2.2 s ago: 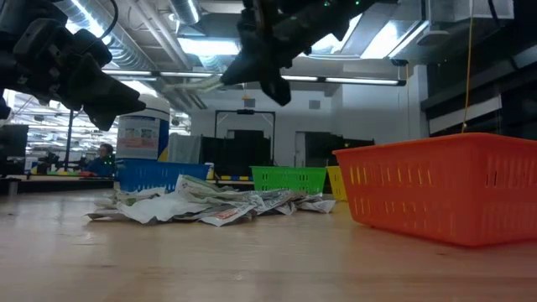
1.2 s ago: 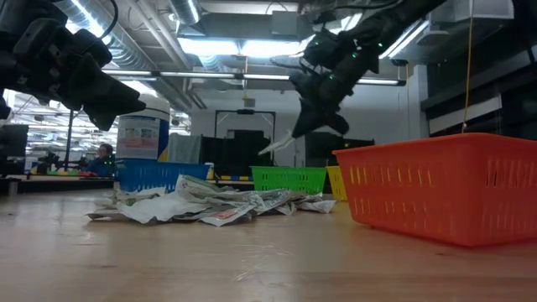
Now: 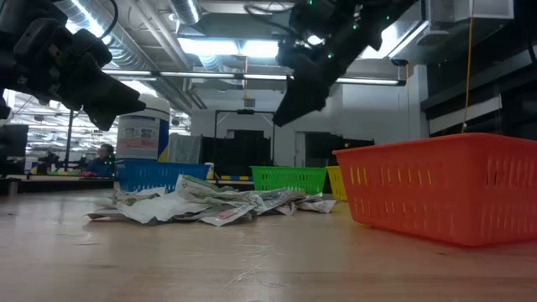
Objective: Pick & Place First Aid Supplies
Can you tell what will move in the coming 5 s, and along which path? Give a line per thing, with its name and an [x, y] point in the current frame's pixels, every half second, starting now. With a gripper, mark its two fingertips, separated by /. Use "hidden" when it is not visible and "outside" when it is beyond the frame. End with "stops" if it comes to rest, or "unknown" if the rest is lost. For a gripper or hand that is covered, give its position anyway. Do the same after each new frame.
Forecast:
white packet with barcode: [291, 196] [291, 196] [291, 196] [291, 196] [291, 196] [292, 197] [277, 178] [254, 137] [286, 111] [346, 127] hidden
robot's right gripper: [274, 125]/[277, 126] [287, 122]/[280, 121] [311, 142]/[301, 140] [306, 177]/[298, 170] [298, 201]/[292, 191] [296, 204]/[294, 201] [278, 172]/[278, 172] [244, 111]/[244, 111] [284, 98]/[284, 98] [348, 123]/[348, 123] [362, 145]/[363, 147]

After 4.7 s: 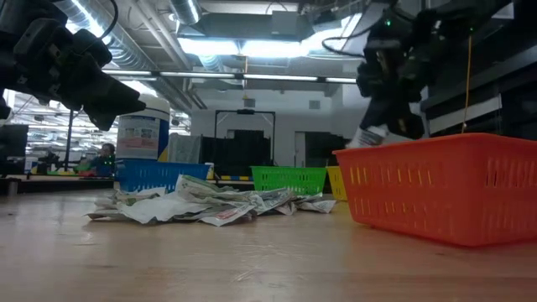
small white sachet: [311, 200] [311, 200] [311, 200] [311, 200] [311, 200] [311, 199] [305, 195] [279, 174] [250, 154] [205, 141] [169, 130]
robot's right gripper: [362, 140]/[362, 140] [361, 147]/[364, 151] [341, 119]/[342, 125] [326, 125]/[323, 125] [317, 172]/[311, 168] [316, 206]/[311, 200] [312, 205]/[309, 202] [305, 204]/[304, 204] [243, 138]/[243, 138] [192, 106]/[192, 106] [178, 127]/[179, 128]

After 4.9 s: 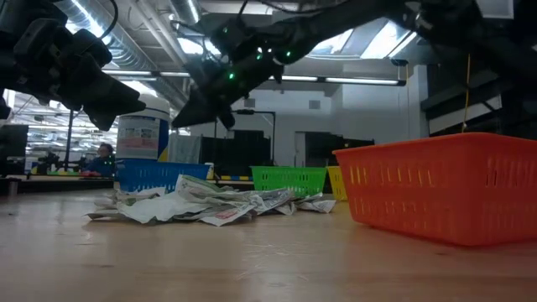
green and white packet: [139, 195] [139, 195] [139, 195] [139, 195] [139, 195] [139, 195] [139, 195] [135, 192] [136, 179] [149, 120] [188, 89]
robot's right gripper: [177, 125]/[178, 125] [177, 127]/[181, 130] [177, 123]/[185, 138] [188, 111]/[191, 125] [180, 130]/[182, 145] [157, 162]/[163, 168] [157, 180]/[163, 181] [148, 194]/[152, 194] [159, 191]/[159, 191] [162, 114]/[162, 114] [195, 97]/[195, 98]

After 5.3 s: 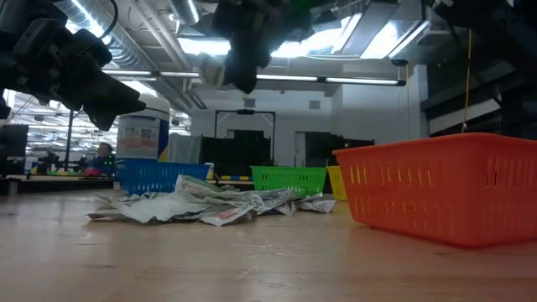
green and white packet: [211, 70] [258, 55] [294, 92] [284, 136] [284, 163] hidden hidden hidden hidden hidden hidden
robot's right gripper: [222, 83]/[222, 83] [269, 71]/[269, 71] [306, 99]/[306, 99] [296, 142]/[297, 142] [291, 155]/[294, 156] [270, 137]/[279, 147] [251, 109]/[255, 120] [243, 87]/[241, 97] [208, 108]/[203, 113] [202, 167]/[199, 162] [200, 181]/[196, 175]

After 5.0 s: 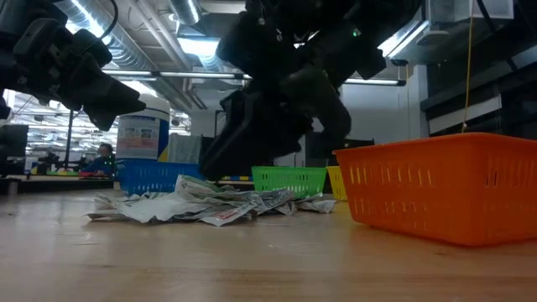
green and white packet: [207, 188] [213, 191] [211, 170] [221, 131] [231, 92] [257, 109] [281, 134] [294, 147] [297, 149] hidden hidden
robot's right gripper: [200, 181]/[196, 175] [201, 199]/[199, 195] [200, 168]/[200, 167] [209, 100]/[209, 100] [224, 83]/[224, 83] [253, 114]/[253, 114] [282, 140]/[282, 140] [290, 154]/[290, 155] [290, 155]/[292, 156] [280, 149]/[287, 152] [255, 126]/[258, 127]

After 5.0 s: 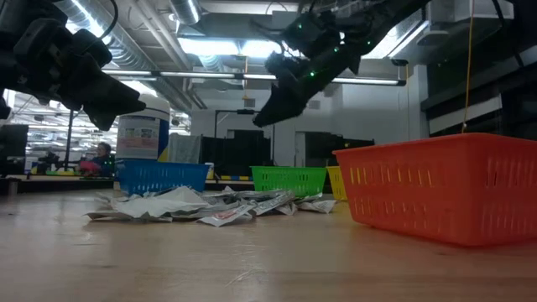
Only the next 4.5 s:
robot's right gripper: [255, 126]/[258, 127] [246, 117]/[245, 121] [271, 130]/[262, 134] [286, 175]/[273, 172] [282, 199]/[276, 192] [278, 194]/[277, 191] [276, 192]/[276, 191] [270, 192]/[270, 185] [268, 197]/[270, 191] [267, 204]/[268, 203]

